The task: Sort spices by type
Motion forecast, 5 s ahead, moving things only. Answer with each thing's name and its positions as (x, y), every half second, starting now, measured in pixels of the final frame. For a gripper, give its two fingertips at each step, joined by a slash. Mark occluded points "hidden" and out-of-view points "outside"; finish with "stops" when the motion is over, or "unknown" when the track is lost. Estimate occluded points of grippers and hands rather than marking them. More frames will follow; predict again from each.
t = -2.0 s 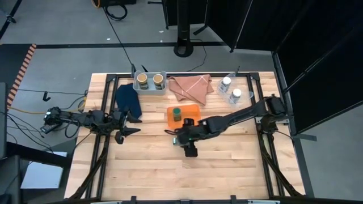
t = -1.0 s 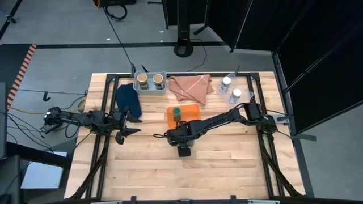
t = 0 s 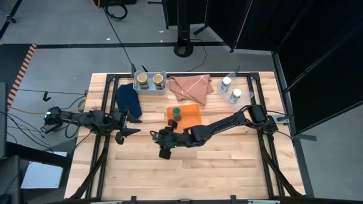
green-capped spice jar: (166, 140) (167, 141) (187, 139) (188, 141) stops
robot's right gripper: (156, 142)/(158, 134) (160, 140)/(163, 133) (182, 139)/(186, 132) (183, 141)/(186, 134) (181, 143)/(184, 136) (182, 145)/(185, 137) (181, 146)/(186, 137) (187, 148)/(188, 141) (179, 150)/(180, 140) (178, 144)/(180, 133) (176, 142)/(179, 131)

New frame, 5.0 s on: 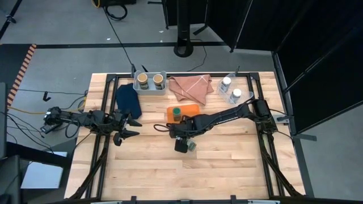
green-capped spice jar: (187, 143) (187, 143) (189, 143) (193, 143) (197, 143) (197, 142) (184, 141) (165, 139) (174, 138) (178, 136) (179, 136)
orange tray: (184, 117) (184, 117) (184, 117) (184, 116) (186, 114) (189, 111) stops
green-capped spice jar: (177, 114) (177, 114) (177, 114) (177, 114) (178, 112) (183, 108) stops
robot's right gripper: (176, 142)/(179, 131) (177, 142)/(180, 133) (178, 142)/(180, 133) (183, 143)/(186, 134) (187, 145)/(190, 137) (188, 144)/(190, 137) (175, 140)/(178, 133) (153, 138)/(156, 130) (171, 132)/(176, 125) stops

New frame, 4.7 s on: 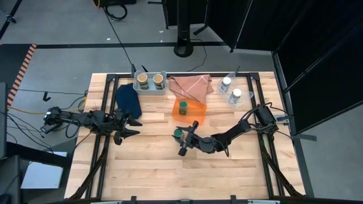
robot's right gripper: (172, 134)/(176, 127) (174, 134)/(177, 127) (173, 139)/(176, 129) (173, 137)/(177, 125) (181, 133)/(183, 123) (179, 142)/(180, 131) (178, 142)/(179, 127) (177, 140)/(179, 126) (178, 142)/(181, 128) (178, 140)/(180, 127) (180, 136)/(181, 128)

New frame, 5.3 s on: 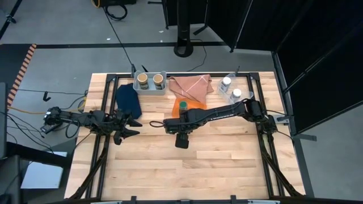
green-capped spice jar: (180, 137) (179, 137) (179, 137) hidden hidden hidden (203, 105) (199, 110) (197, 113) stops
robot's right gripper: (180, 136)/(181, 129) (180, 139)/(181, 131) (174, 135)/(175, 127) (179, 120)/(180, 112) (190, 101)/(192, 93) (200, 90)/(202, 82) (200, 106)/(202, 99) (196, 112)/(196, 104) (196, 115)/(196, 108) stops

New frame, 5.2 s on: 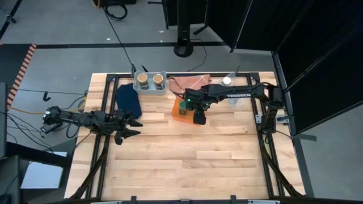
robot's left gripper: (143, 126)/(141, 133) (143, 126)/(141, 133) (143, 126)/(141, 133) (143, 125)/(140, 132) (143, 124)/(140, 131) (141, 122)/(138, 129) (140, 122)/(136, 129) (135, 125)/(129, 133) (133, 127)/(126, 135) (137, 128)/(131, 135) (141, 117)/(139, 126)
robot's right gripper: (195, 117)/(197, 107) (194, 116)/(196, 104) (189, 109)/(191, 96) (204, 97)/(206, 84) (246, 75)/(250, 64) (270, 83)/(270, 70) (262, 95)/(260, 84) (249, 102)/(247, 93) (234, 112)/(231, 102) (226, 116)/(226, 107) (226, 121)/(225, 111)

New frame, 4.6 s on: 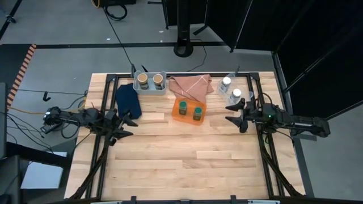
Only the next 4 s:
robot's left gripper: (138, 126)/(133, 134) (141, 112)/(140, 120) stops

